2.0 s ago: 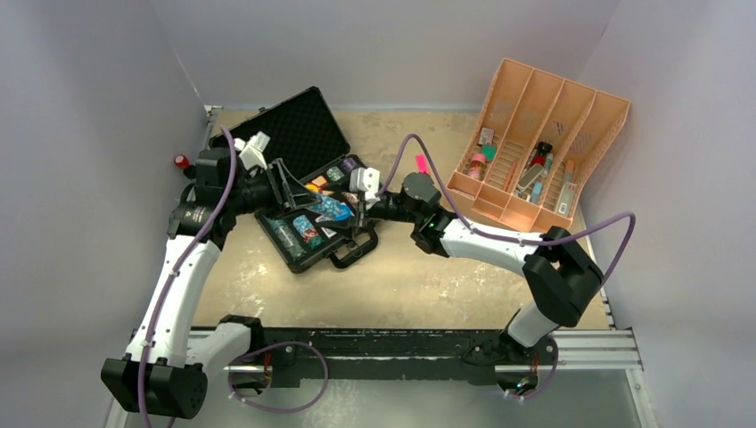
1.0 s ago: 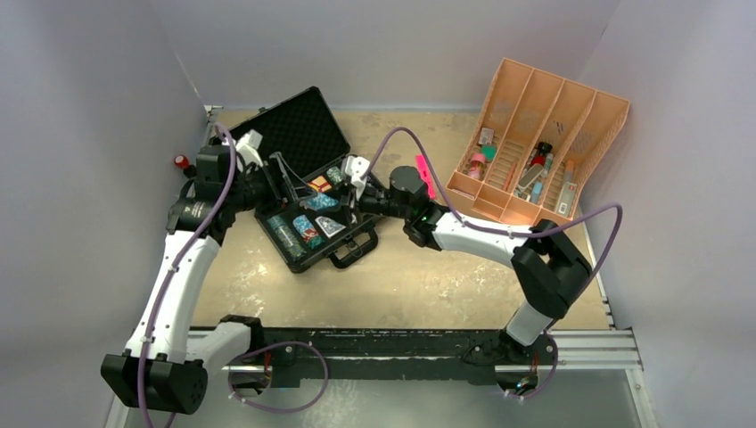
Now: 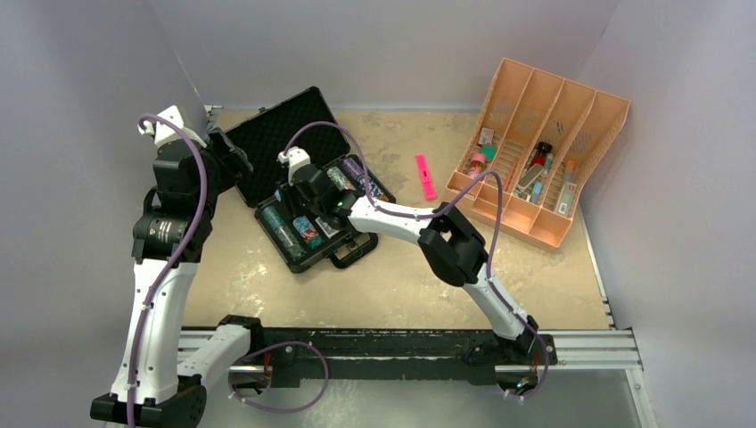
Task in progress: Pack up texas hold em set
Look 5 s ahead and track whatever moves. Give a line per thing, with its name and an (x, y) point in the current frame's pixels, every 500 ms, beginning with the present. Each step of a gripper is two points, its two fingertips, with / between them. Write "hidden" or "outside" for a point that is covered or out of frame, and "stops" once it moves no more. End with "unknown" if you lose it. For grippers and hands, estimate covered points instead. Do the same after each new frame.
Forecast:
robot's left gripper: (212, 167)/(242, 152) (213, 168)/(242, 153) (213, 168)/(242, 152) (213, 168)/(242, 152) (218, 168)/(248, 152) (242, 155)/(273, 144) (237, 124)/(259, 127) (236, 112)/(258, 119) (244, 119)/(264, 125) (249, 120)/(257, 123) (259, 123)/(267, 126)
robot's right gripper: (282, 203)/(294, 196) (283, 206)/(294, 200) (283, 208)/(295, 202) (277, 205)/(296, 195) (284, 186)/(305, 177) (361, 183)/(382, 180) (376, 199)/(396, 198) (378, 197)/(396, 197) (381, 195)/(398, 195) (384, 191)/(401, 190) (387, 187)/(404, 186)

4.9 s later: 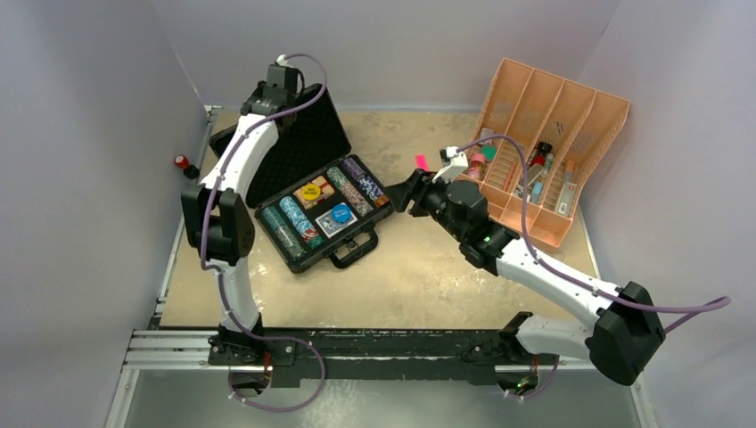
black poker case lid: (285, 143) (295, 151) (323, 200) stops
robot's left gripper: (254, 120)/(262, 123) (278, 146)/(285, 148) (325, 206)/(332, 208) (313, 222)/(321, 221) (307, 219)/(312, 218) (307, 218)/(312, 217) (307, 216)/(312, 216) stops
robot's right gripper: (386, 188)/(403, 188) (390, 187)/(407, 186) (388, 195)/(405, 196) (361, 221)/(376, 220) (352, 236)/(375, 238) (339, 247)/(361, 250) (330, 241)/(349, 244) (328, 237)/(347, 241) (332, 217)/(347, 219) (356, 224)/(364, 225) (354, 233)/(357, 234)

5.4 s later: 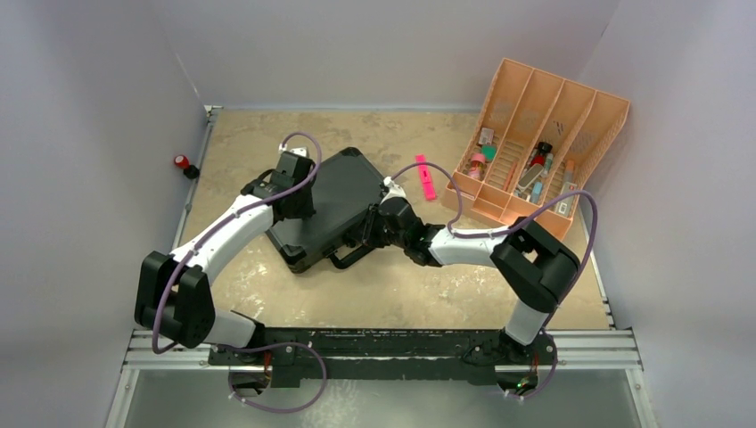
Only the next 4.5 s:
robot's left gripper: (304, 212)/(308, 212) (305, 210)/(310, 209) (306, 209)/(310, 209) (306, 209)/(310, 209) (306, 209)/(310, 209) (306, 208)/(310, 208) (306, 209)/(310, 208) (307, 207)/(311, 207) (268, 189)/(291, 183) (191, 199)/(224, 182)
robot's right gripper: (351, 235)/(355, 235) (349, 235)/(353, 236) (353, 233)/(358, 234) (352, 238)/(357, 239) (350, 243)/(353, 243) (354, 241)/(356, 241) (352, 244)/(352, 244) (351, 244)/(352, 244) (393, 207)/(404, 209) (476, 194)/(502, 201)

